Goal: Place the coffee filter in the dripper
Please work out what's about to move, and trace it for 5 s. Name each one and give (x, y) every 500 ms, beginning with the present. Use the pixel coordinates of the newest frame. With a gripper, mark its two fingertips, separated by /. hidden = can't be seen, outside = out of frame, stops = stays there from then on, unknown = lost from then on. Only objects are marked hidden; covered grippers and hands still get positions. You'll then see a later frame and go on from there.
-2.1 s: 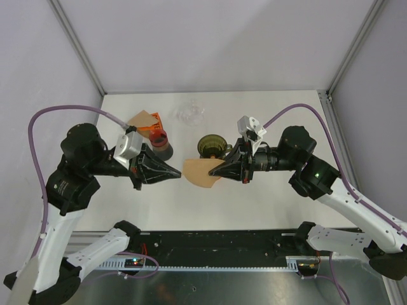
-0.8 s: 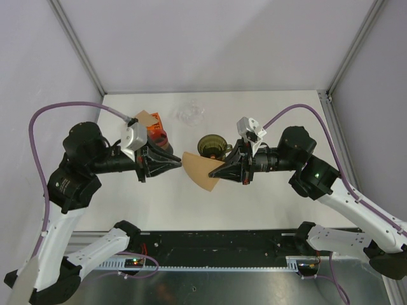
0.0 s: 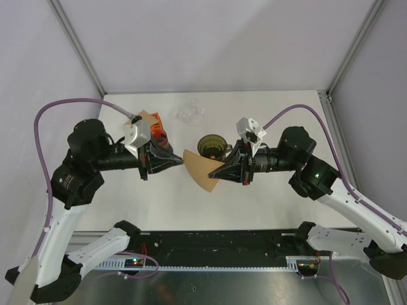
brown paper coffee filter: (203, 170) (203, 170) (201, 167) (197, 161) (184, 158) (188, 154) (186, 161) (185, 173) (197, 175) (201, 178) (201, 182)
robot's left gripper: (183, 161)/(183, 161) (184, 161)/(184, 161) (183, 164)/(183, 178) (185, 162)/(185, 181) (184, 171)/(183, 178) (185, 165)/(185, 165) (179, 168)/(179, 168) (173, 187)/(173, 187) (173, 172)/(175, 192) (184, 159)/(184, 177) (190, 169)/(189, 176)
robot's right gripper: (209, 174)/(209, 174) (209, 175)/(209, 175) (208, 170)/(208, 170) (203, 164)/(203, 164) (189, 162)/(189, 162) (185, 172)/(186, 161) (201, 178)/(207, 150) (186, 175)/(186, 169) (198, 174)/(198, 174) (202, 182)/(202, 182) (202, 183)/(202, 183)

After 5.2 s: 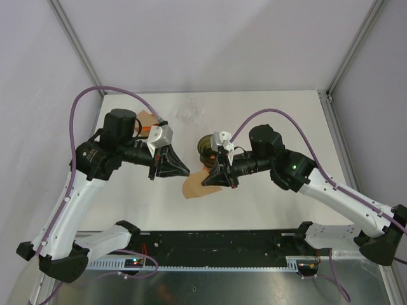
robot's right gripper: (202, 183)/(202, 183) (201, 183)/(201, 183) (201, 183)/(201, 183) (202, 183)/(202, 183) (202, 183)/(202, 183) (201, 183)/(201, 183) (201, 182)/(201, 182) (201, 180)/(201, 180) (200, 177)/(200, 177) (199, 176)/(199, 176) (200, 172)/(200, 172)

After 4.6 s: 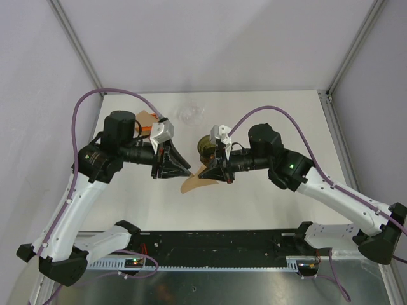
robot's left gripper: (190, 168)/(190, 173) (191, 169)/(191, 175) (190, 167)/(190, 171) (190, 166)/(190, 166) (189, 164)/(189, 164) (188, 163)/(188, 163) (189, 167)/(189, 167) (190, 168)/(190, 168) (190, 168)/(190, 170) (191, 169)/(191, 172) (191, 169)/(191, 174)

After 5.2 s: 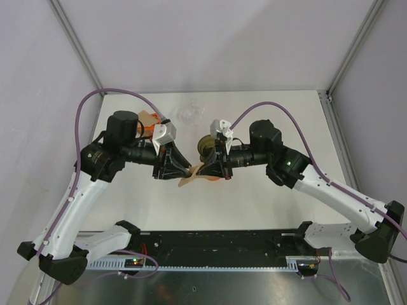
brown paper coffee filter: (196, 173) (196, 172) (194, 167) (187, 152) (180, 135) (173, 125) (169, 127) (171, 125) (181, 124) (186, 122) (189, 120)
robot's left gripper: (191, 168)/(191, 175) (191, 169)/(191, 174) (191, 170)/(191, 170) (179, 136)/(179, 136) (174, 126)/(174, 126) (174, 124)/(174, 124) (174, 125)/(174, 125) (173, 123)/(173, 123) (171, 120)/(171, 120) (170, 117)/(170, 117) (174, 119)/(183, 127)
robot's right gripper: (196, 171)/(196, 171) (195, 170)/(195, 170) (194, 170)/(197, 159) (202, 141)/(218, 132) (174, 127)/(189, 124) (175, 118)/(185, 117) (180, 116)/(185, 116) (173, 122)/(177, 122) (191, 119)/(191, 119) (200, 119)/(200, 119) (195, 119)/(195, 119)

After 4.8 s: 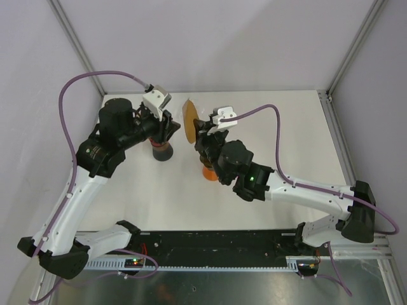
brown paper coffee filter: (190, 121) (187, 119) (183, 121) (179, 122) (178, 122) (180, 122) (184, 123) (195, 122) (210, 121) (208, 140) (211, 145)
robot's left gripper: (173, 120)/(180, 125) (176, 116)/(191, 133) (171, 112)/(179, 118) (171, 116)/(171, 116) (172, 117)/(172, 117) (174, 119)/(174, 119) (174, 118)/(174, 118) (172, 119)/(179, 124) (171, 122)/(185, 138) (157, 124)/(173, 136) (157, 124)/(173, 136)
robot's right gripper: (196, 120)/(196, 120) (192, 119)/(192, 119) (185, 121)/(185, 121) (193, 120)/(193, 120) (184, 119)/(193, 116) (183, 118)/(186, 116) (195, 116)/(195, 116) (205, 117)/(205, 117) (222, 123)/(222, 123) (217, 148)/(217, 148) (213, 147)/(221, 144)

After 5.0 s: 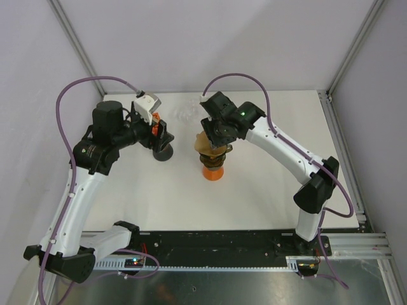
brown paper coffee filter: (211, 145) (212, 145) (212, 146) (212, 146) (212, 146) (212, 144) (212, 144) (212, 144) (214, 142) (224, 139) (238, 137)
olive green dripper: (214, 151) (214, 151) (214, 151) (214, 151) (214, 151) (214, 151) (214, 151) (214, 151) (216, 150) (226, 147) (239, 145)
orange carafe: (213, 170) (213, 170) (213, 170) (213, 170) (213, 170) hidden hidden hidden hidden hidden (235, 166)
robot's left gripper: (157, 124)/(173, 136) (156, 125)/(172, 137) (147, 128)/(164, 137) (146, 128)/(163, 137) (146, 128)/(163, 137) (146, 128)/(163, 137) (131, 128)/(151, 134) (116, 127)/(138, 131) stops
robot's right gripper: (213, 146)/(222, 143) (212, 130)/(224, 124) (211, 147)/(211, 147) (210, 153)/(210, 153) (206, 148)/(209, 145) (199, 141)/(206, 133) (191, 175)/(191, 172) (188, 178)/(187, 177) (199, 165)/(199, 164) (211, 164)/(211, 164) (226, 158)/(226, 157)

